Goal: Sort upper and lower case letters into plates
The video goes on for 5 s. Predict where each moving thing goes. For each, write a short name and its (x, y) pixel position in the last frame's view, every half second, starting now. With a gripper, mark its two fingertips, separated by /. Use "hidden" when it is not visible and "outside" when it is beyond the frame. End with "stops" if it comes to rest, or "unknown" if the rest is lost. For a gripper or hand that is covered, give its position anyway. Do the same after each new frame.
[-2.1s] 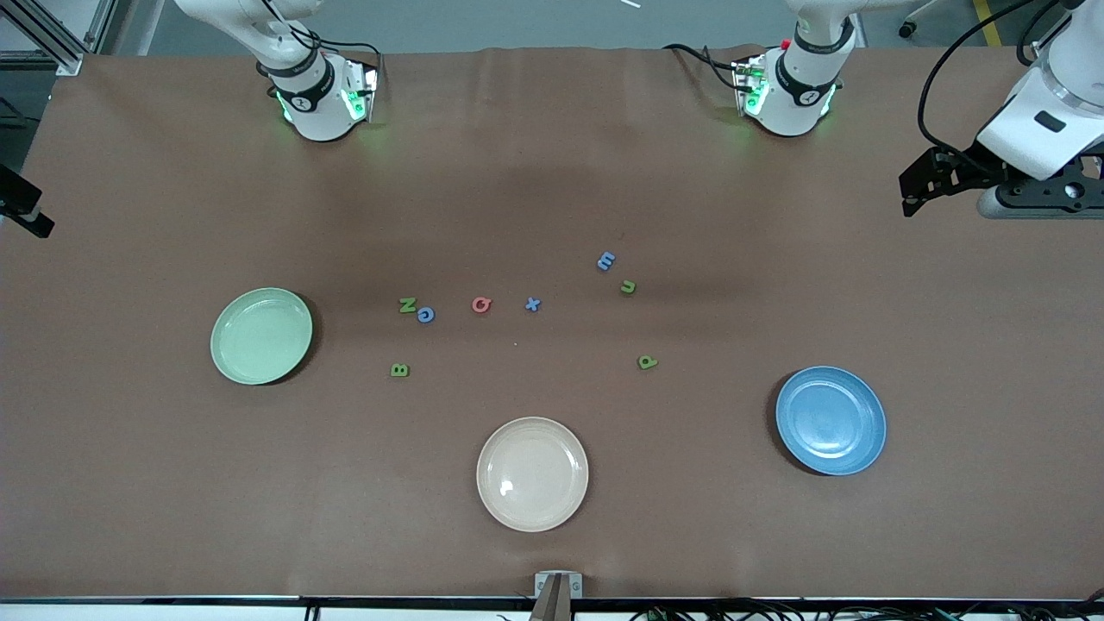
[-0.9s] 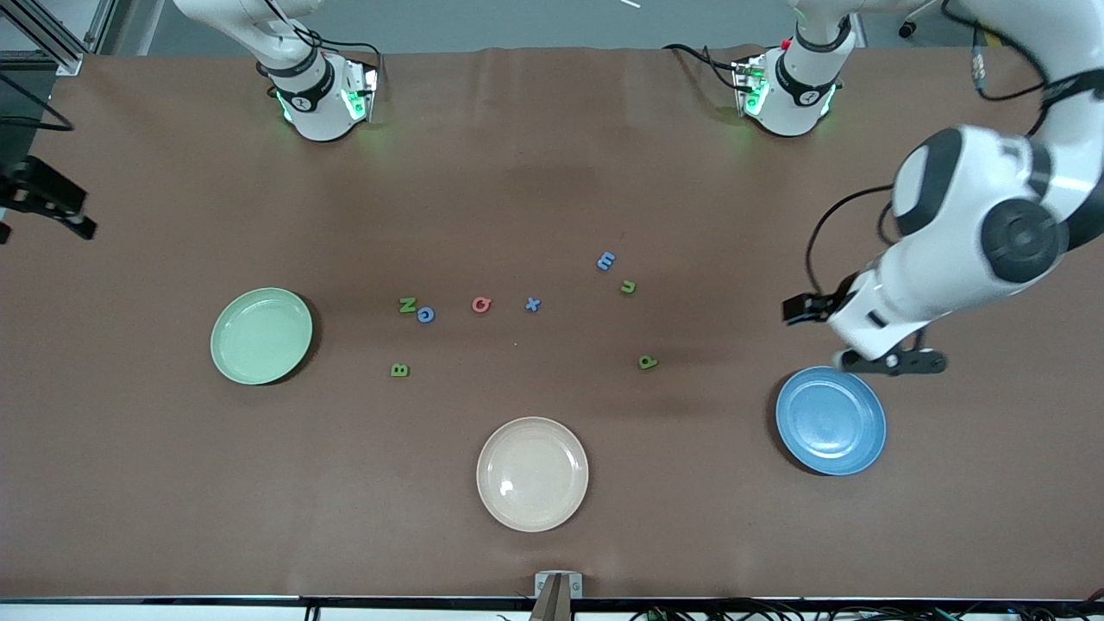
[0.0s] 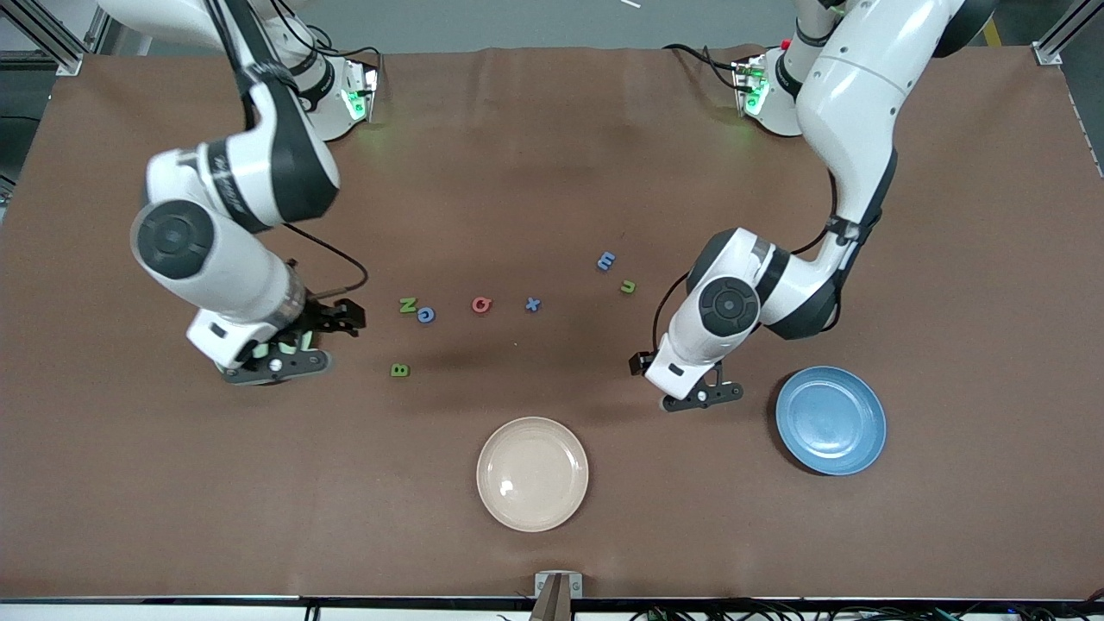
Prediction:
robot's left gripper: (644, 372)/(690, 363) (633, 374)/(670, 361) (635, 372)/(661, 361) (649, 377)/(664, 370) (751, 419)/(765, 407) (811, 420)/(824, 407) (795, 416)/(826, 385) (693, 375)/(728, 344) (634, 341)/(658, 311) (616, 312)/(632, 284) (620, 302)/(634, 275)
robot's right gripper: (296, 341)/(354, 331) (359, 358)/(408, 350) (367, 364)/(413, 357) (368, 377)/(413, 370) (374, 381)/(413, 376) (381, 378)/(414, 374) (387, 375)/(411, 372) (391, 374)/(407, 372) (381, 357)/(398, 355) (317, 328)/(333, 326) (265, 323)/(281, 320)

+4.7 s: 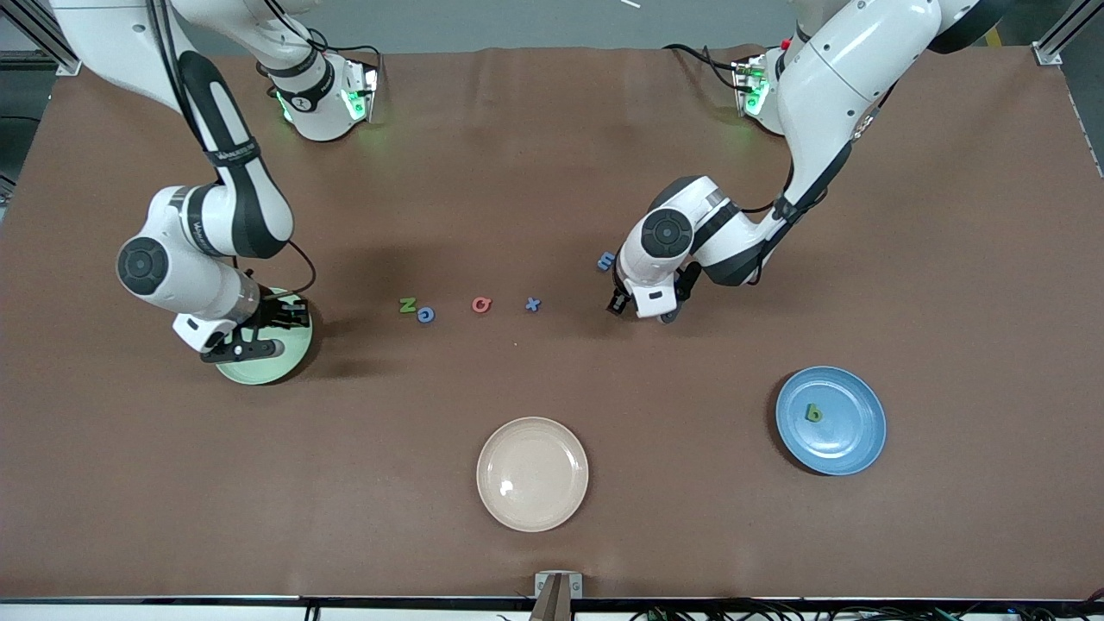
robot's left gripper: (615, 304)/(631, 277) (618, 298)/(630, 275) (625, 292)/(630, 282) (664, 347)/(671, 337) (749, 389)/(758, 380) (817, 397)/(828, 388) (791, 391)/(822, 366) (687, 335)/(724, 314) (613, 291)/(643, 268) (593, 273)/(618, 249) (595, 272)/(614, 249)
robot's right gripper: (289, 325)/(305, 323) (257, 320)/(273, 317) (266, 308)/(281, 306) (255, 306)/(293, 300) (314, 310)/(358, 311) (424, 295)/(466, 308) (453, 302)/(492, 318) (463, 295)/(497, 308) (467, 296)/(494, 306) (473, 296)/(493, 304) (477, 298)/(492, 303)

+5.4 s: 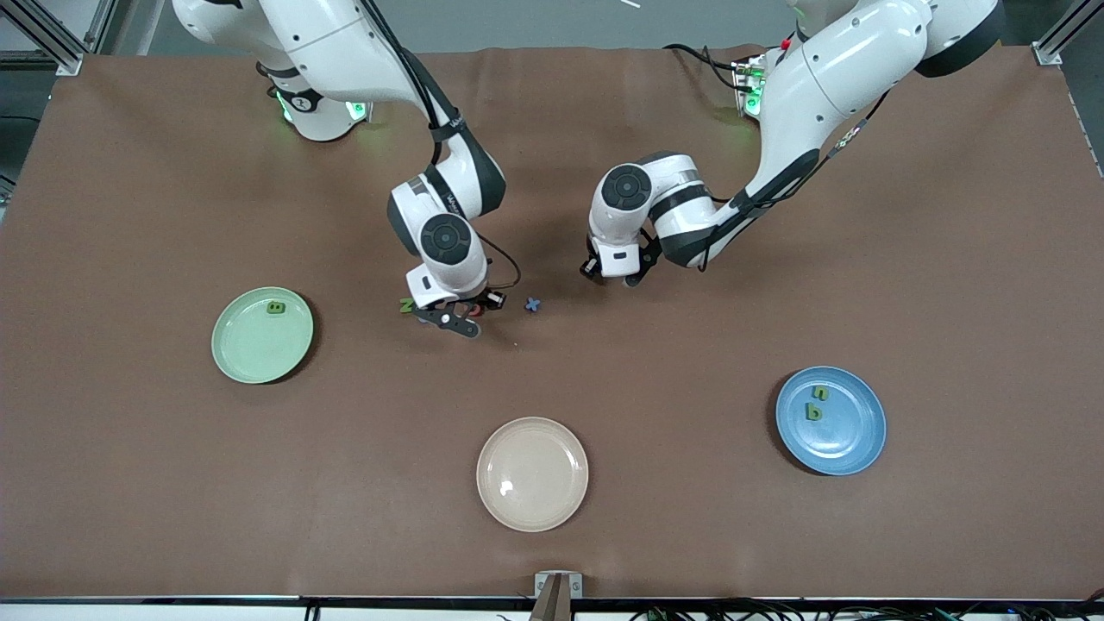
red letter Q: (476, 309) (380, 315) (312, 324) (276, 332) (283, 334) (293, 335) stops
robot's left gripper: (594, 269)/(606, 253) (595, 269)/(605, 254) (603, 293)/(613, 278) (670, 341)/(682, 326) (786, 390)/(801, 376) (843, 404)/(860, 391) (849, 419)/(892, 395) (769, 402)/(814, 382) (616, 348)/(655, 321) (560, 324)/(585, 292) (543, 312)/(558, 283)
robot's right gripper: (469, 299)/(483, 304) (374, 305)/(391, 308) (305, 317)/(322, 319) (260, 328)/(276, 328) (280, 328)/(295, 327) (279, 330)/(302, 328) (273, 326)/(316, 324) (336, 315)/(380, 322) (400, 315)/(444, 315) (407, 326)/(447, 310) (407, 324)/(442, 310)

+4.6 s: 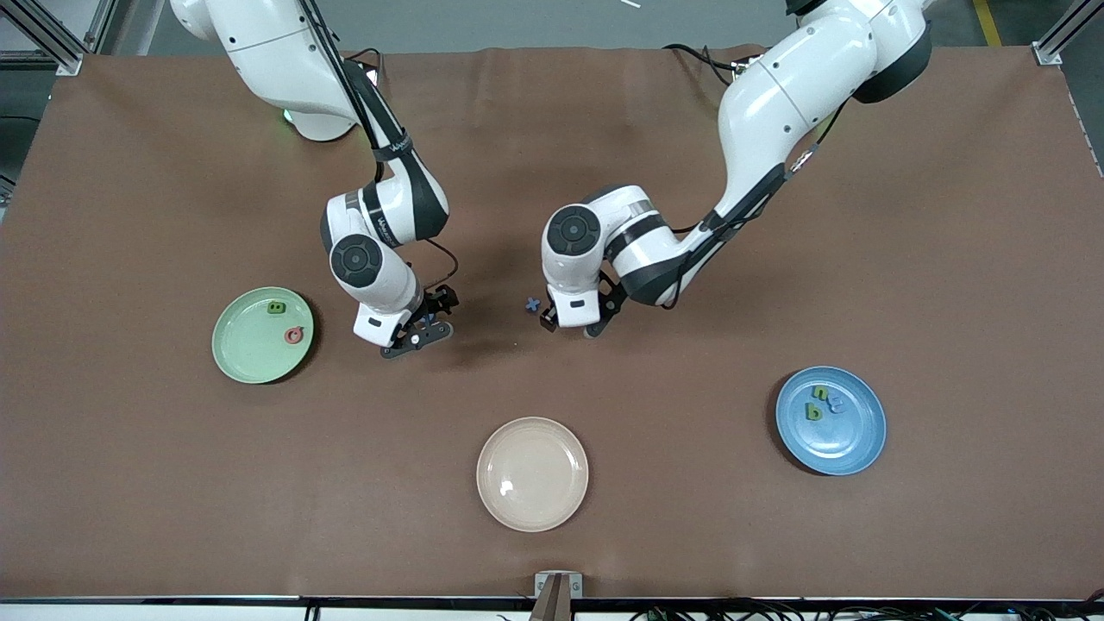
blue lowercase x: (533, 304) hidden hidden hidden hidden hidden hidden hidden hidden (830, 407) (830, 407)
robot's left gripper: (556, 322)/(579, 291) (542, 311)/(556, 283) (538, 318)/(551, 291) (530, 314)/(542, 290) (529, 316)/(538, 297) (531, 317)/(536, 306) (615, 381)/(620, 369) (737, 404)/(746, 393) (827, 414)/(837, 404) (832, 419)/(857, 400) (847, 420)/(892, 393)
robot's right gripper: (406, 327)/(447, 310) (407, 323)/(441, 310) (412, 321)/(436, 311) (416, 320)/(430, 314) (405, 316)/(420, 311) (308, 306)/(324, 300) (226, 315)/(241, 308) (235, 331)/(250, 325) (238, 331)/(253, 324) (235, 332)/(270, 318) (311, 315)/(353, 309)

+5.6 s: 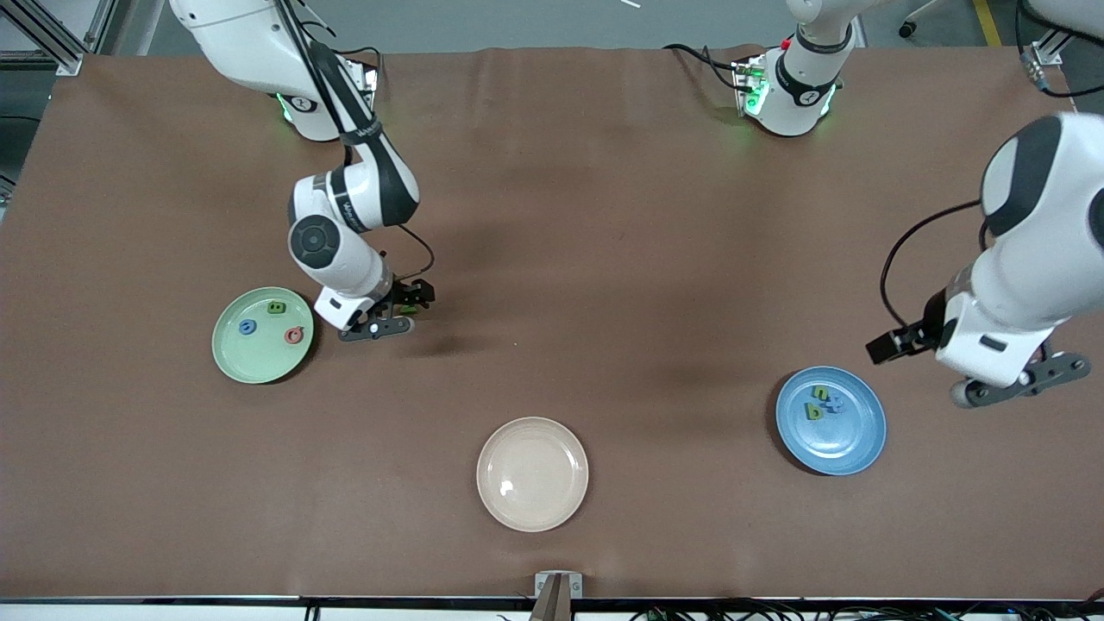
green letter N: (407, 305) (407, 305) (407, 305) hidden hidden hidden hidden hidden (268, 348) stops
robot's left gripper: (881, 355)/(943, 335) (910, 280)/(987, 270) (921, 222)/(999, 219) (934, 204)/(1012, 199) (958, 217)/(1033, 209) (956, 226)/(1033, 219) (959, 223)/(1036, 218) (952, 224)/(1029, 220) stops
robot's right gripper: (383, 312)/(426, 304) (390, 312)/(431, 305) (395, 309)/(423, 305) (401, 308)/(417, 305) (336, 317)/(354, 315) (255, 330)/(272, 326) (247, 341)/(264, 337) (260, 350)/(276, 346) (255, 352)/(282, 346) (234, 360)/(277, 346) (201, 360)/(248, 348)

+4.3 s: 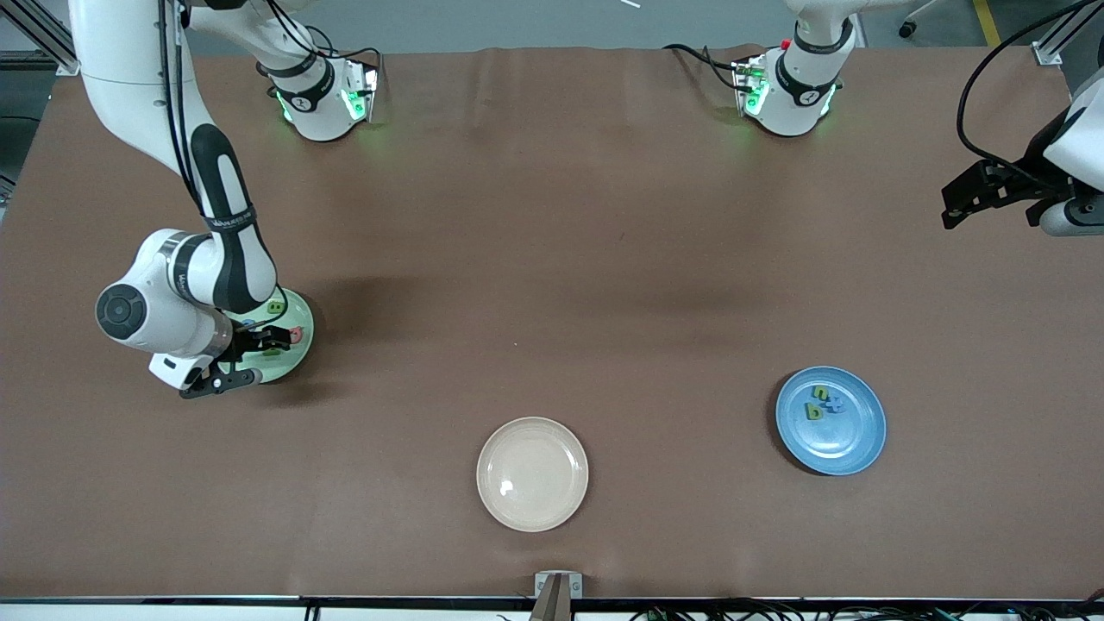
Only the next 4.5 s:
robot's right gripper: (242, 358)/(285, 346) (213, 365)/(258, 351) (214, 358)/(260, 354) (208, 350)/(255, 349) (203, 344)/(253, 344) (151, 295)/(206, 293) (88, 262)/(151, 262) (77, 247)/(142, 248) stops

